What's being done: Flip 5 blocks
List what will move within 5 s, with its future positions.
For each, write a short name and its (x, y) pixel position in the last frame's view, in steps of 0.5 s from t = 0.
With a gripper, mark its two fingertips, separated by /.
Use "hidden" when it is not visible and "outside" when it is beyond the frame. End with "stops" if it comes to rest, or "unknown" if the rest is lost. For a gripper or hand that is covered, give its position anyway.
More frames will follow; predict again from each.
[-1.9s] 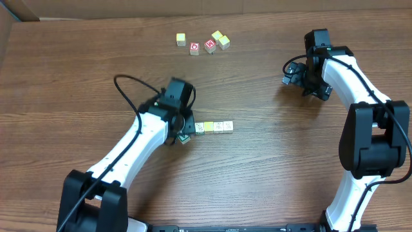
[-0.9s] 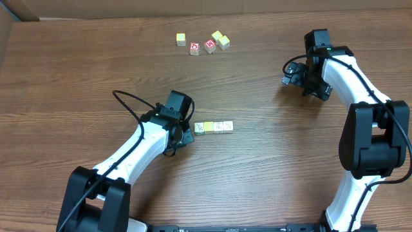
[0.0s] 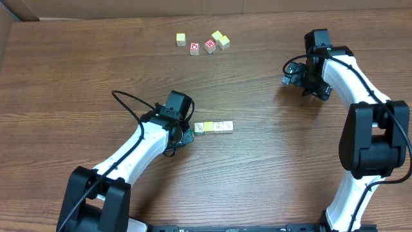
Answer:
robot's left gripper: (177, 140)/(177, 140) (179, 141)/(179, 141) (179, 135)/(180, 135) (174, 134)/(174, 134) (187, 140)/(187, 140) (186, 143)/(186, 143) (191, 146)/(191, 146) (190, 142)/(190, 142) (187, 138)/(188, 138) (188, 132)/(188, 132) (176, 135)/(176, 135)

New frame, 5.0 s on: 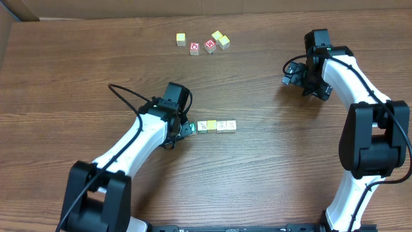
robot's left gripper: (176, 135)/(176, 135) (181, 135)/(181, 135) (184, 131)/(184, 131) (185, 128)/(185, 128) (172, 120)/(172, 120) (163, 125)/(163, 125) (162, 129)/(162, 129) (165, 128)/(165, 128) (170, 128)/(170, 128) (173, 124)/(173, 124) (174, 122)/(175, 122)
robot's right gripper: (289, 82)/(316, 93) (289, 82)/(316, 93) (289, 82)/(316, 93) (289, 82)/(316, 93) (289, 82)/(316, 93) (283, 85)/(309, 97) (293, 88)/(293, 88) (268, 98)/(268, 98) (256, 115)/(256, 115) (247, 118)/(247, 118) (247, 121)/(247, 121)

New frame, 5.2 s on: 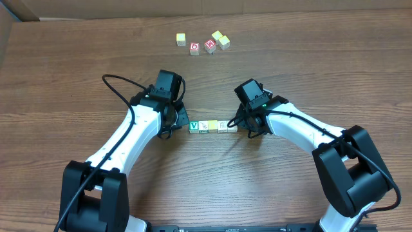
robot's left gripper: (175, 123)/(175, 123) (178, 128)/(178, 128) (180, 129)/(180, 129) (180, 129)/(180, 129) (181, 130)/(181, 130) stops
robot's right gripper: (247, 121)/(247, 121) (247, 121)/(247, 121) (247, 121)/(247, 121) (245, 121)/(245, 121) (242, 124)/(242, 124) (243, 125)/(243, 125) stops

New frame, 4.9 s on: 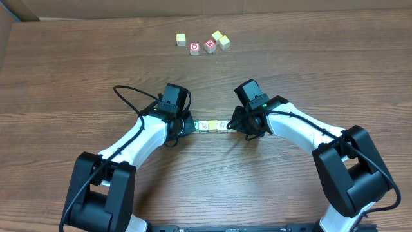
white block with green side: (203, 127) (203, 127) (203, 127) (203, 127) (202, 127) (202, 127) (202, 123) (203, 119) stops
yellow block: (213, 126) (213, 126) (213, 126) (212, 126) (212, 126) (212, 126) (211, 119) (212, 110) stops
white picture block: (223, 127) (222, 127) (222, 127) (222, 127) (222, 127) (221, 127) (221, 123) (221, 117) stops
robot's left gripper: (184, 129)/(184, 129) (184, 128)/(184, 128) (185, 126)/(185, 126) (185, 127)/(185, 127) (185, 127)/(185, 127) (185, 127)/(185, 127) (187, 126)/(187, 126) (187, 126)/(187, 126) (182, 99)/(182, 99) (173, 87)/(173, 87) (173, 93)/(174, 93)
robot's right gripper: (240, 126)/(240, 126) (239, 126)/(239, 126) (239, 127)/(239, 127) (239, 127)/(239, 127) (238, 127)/(238, 127) (238, 130)/(238, 130) (234, 133)/(234, 133) (237, 134)/(237, 134) (245, 98)/(249, 99) (234, 75)/(237, 75) (208, 99)/(210, 98)

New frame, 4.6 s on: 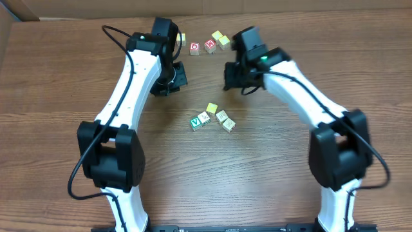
yellow block: (212, 110) (212, 110) (212, 110) (212, 112) (212, 116) (211, 117) stops
robot's left gripper: (174, 90)/(174, 90) (173, 94)/(173, 94) (174, 93)/(174, 93) (174, 93)/(174, 93) (174, 93)/(174, 93) (174, 94)/(174, 94) (178, 95)/(178, 95) (180, 95)/(180, 95) (188, 95)/(188, 95) (193, 101)/(193, 101) (199, 107)/(199, 107)
robot's right gripper: (229, 80)/(231, 80) (209, 101)/(210, 101) (211, 101)/(212, 101) (212, 102)/(213, 101) (214, 107)/(214, 106) (215, 109)/(215, 109) (213, 111)/(213, 111) (211, 109)/(211, 109) (228, 111)/(229, 111) (226, 111)/(227, 110) (224, 108)/(225, 108)

